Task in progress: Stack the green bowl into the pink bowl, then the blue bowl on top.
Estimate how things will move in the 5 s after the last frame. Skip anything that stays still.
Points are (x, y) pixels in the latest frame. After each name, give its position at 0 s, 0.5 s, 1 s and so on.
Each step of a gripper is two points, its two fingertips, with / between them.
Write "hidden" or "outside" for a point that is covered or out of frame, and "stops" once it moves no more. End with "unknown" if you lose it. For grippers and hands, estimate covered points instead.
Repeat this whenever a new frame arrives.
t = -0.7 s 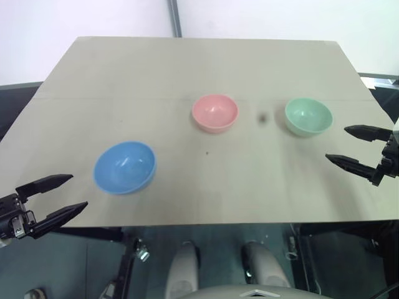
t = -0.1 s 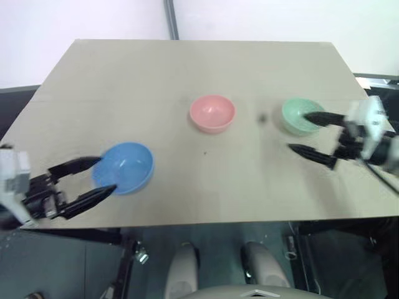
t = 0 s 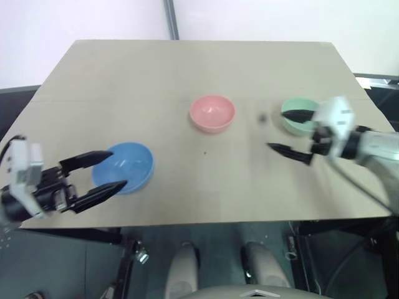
pink bowl: (214, 113) (215, 112) (216, 110) (216, 132) (217, 147) (216, 148) (216, 148) (217, 147) (218, 146) stops
green bowl: (307, 116) (307, 116) (307, 116) (307, 116) (307, 116) (306, 112) (272, 117) (221, 138) (219, 145) stops
blue bowl: (124, 168) (124, 168) (124, 168) (124, 168) (124, 168) (124, 168) (124, 168) (124, 168) (124, 168) (124, 168) (130, 156)
left gripper: (114, 153)/(128, 181) (131, 155)/(146, 183) (148, 157)/(165, 185) (154, 155)/(171, 183) (159, 151)/(175, 180) (161, 150)/(178, 177) (146, 152)/(165, 175) (120, 161)/(143, 181) (117, 176)/(131, 204) (126, 178)/(130, 199) (136, 172)/(138, 181)
right gripper: (280, 113)/(266, 144) (250, 121)/(242, 140) (221, 129)/(219, 137) (218, 141)/(218, 156) (250, 131)/(246, 151) (294, 117)/(285, 127) (265, 130)/(258, 138) (224, 143)/(218, 162) (228, 133)/(228, 162) (245, 147)/(246, 177) (250, 146)/(250, 177)

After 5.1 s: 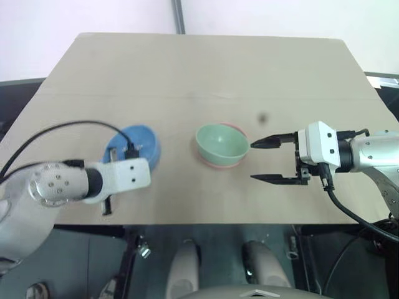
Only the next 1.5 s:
blue bowl: (132, 153) (196, 107) (226, 130) (219, 133)
left gripper: (138, 170)/(140, 177) (188, 131)/(191, 139) (214, 133)/(204, 149) (173, 102)/(178, 120)
right gripper: (250, 145)/(250, 176) (263, 136)/(259, 165) (268, 140)/(262, 168) (271, 144)/(264, 169)

